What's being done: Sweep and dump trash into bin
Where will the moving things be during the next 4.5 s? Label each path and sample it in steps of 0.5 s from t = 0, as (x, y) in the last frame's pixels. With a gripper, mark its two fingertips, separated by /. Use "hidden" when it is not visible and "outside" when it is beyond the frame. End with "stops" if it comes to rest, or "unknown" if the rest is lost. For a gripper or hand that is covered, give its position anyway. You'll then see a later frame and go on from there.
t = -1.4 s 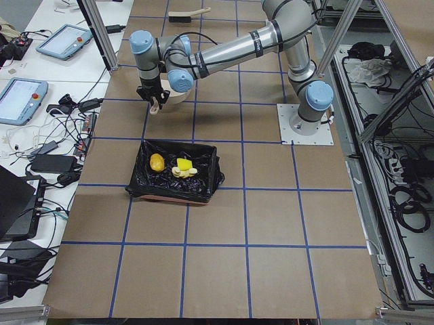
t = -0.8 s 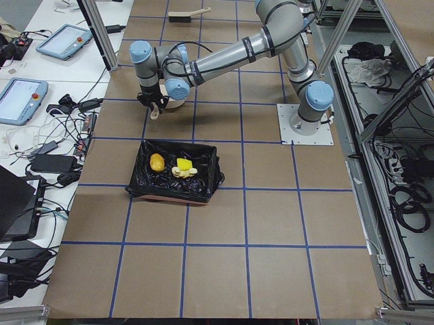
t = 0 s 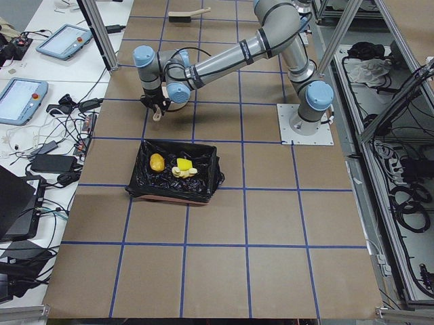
robot's left gripper: (157, 114)/(163, 114) (157, 114)/(164, 115) (156, 113)/(165, 114) (153, 98)/(164, 98) (157, 82)/(170, 77) (171, 70)/(182, 57) (192, 61)/(197, 48) (199, 57)/(202, 44) stops

